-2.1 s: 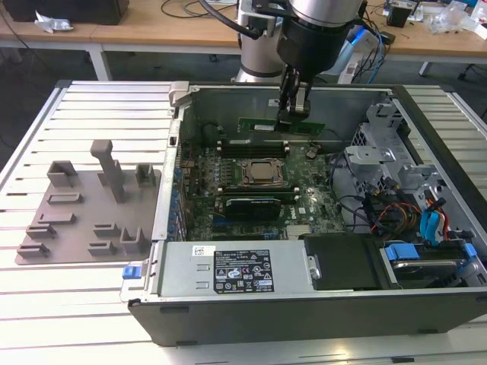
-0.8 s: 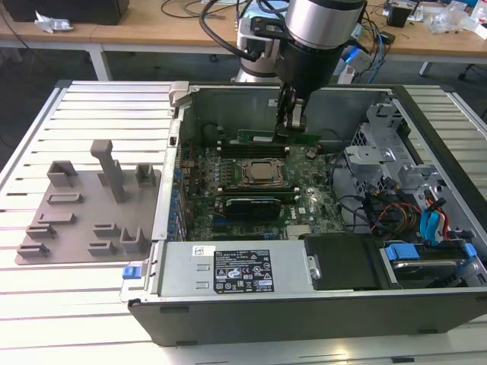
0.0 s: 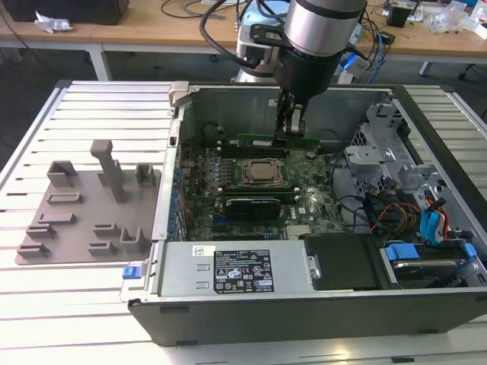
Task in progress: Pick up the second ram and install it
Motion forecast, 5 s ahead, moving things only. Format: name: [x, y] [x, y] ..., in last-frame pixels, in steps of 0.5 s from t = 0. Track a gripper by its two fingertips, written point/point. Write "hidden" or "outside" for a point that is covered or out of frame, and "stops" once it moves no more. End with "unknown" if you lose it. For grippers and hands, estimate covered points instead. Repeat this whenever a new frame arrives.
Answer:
green RAM stick: [279, 143] [278, 146] [277, 148] [276, 152] [275, 156] [273, 161] [272, 165] [270, 170] [269, 175] [265, 179] [262, 182]
black robot gripper: [279, 144]/[282, 139] [279, 146]/[281, 142] [279, 149]/[281, 144] [278, 152]/[280, 148] [276, 157]/[278, 152] [274, 161]/[277, 157] [273, 166]/[275, 161] [271, 170]/[273, 166] [269, 175]/[272, 170] [265, 179]/[267, 175] [262, 182]/[265, 178]

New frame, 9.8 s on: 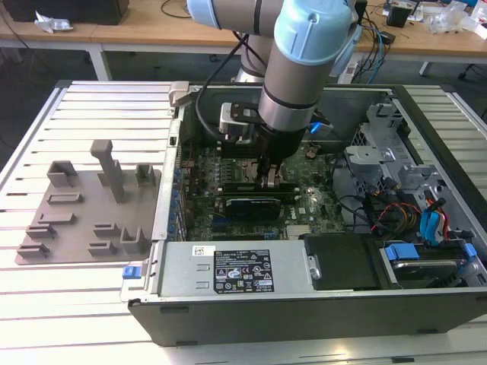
black robot gripper: [260, 188]/[263, 183] [260, 186]/[263, 179] [262, 171]/[266, 162] [262, 169]/[266, 160] [264, 167]/[268, 158] [280, 171]/[283, 163] [290, 177]/[294, 168] [289, 183]/[293, 174] [283, 183]/[286, 175] [275, 182]/[278, 174] [266, 181]/[270, 174]

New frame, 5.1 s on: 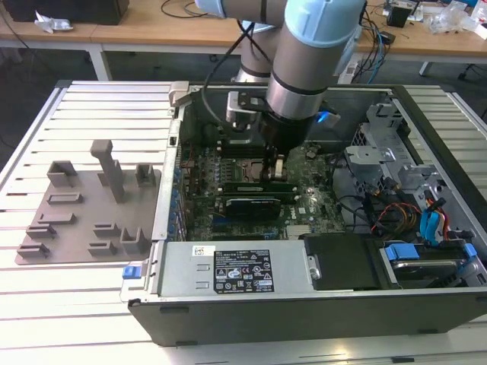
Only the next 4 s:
black robot gripper: [265, 181]/[269, 173] [243, 184]/[246, 178] [242, 185]/[245, 179] [242, 184]/[245, 177] [243, 181]/[246, 174] [247, 178]/[250, 171] [250, 176]/[254, 168] [254, 173]/[258, 165] [258, 171]/[262, 162]

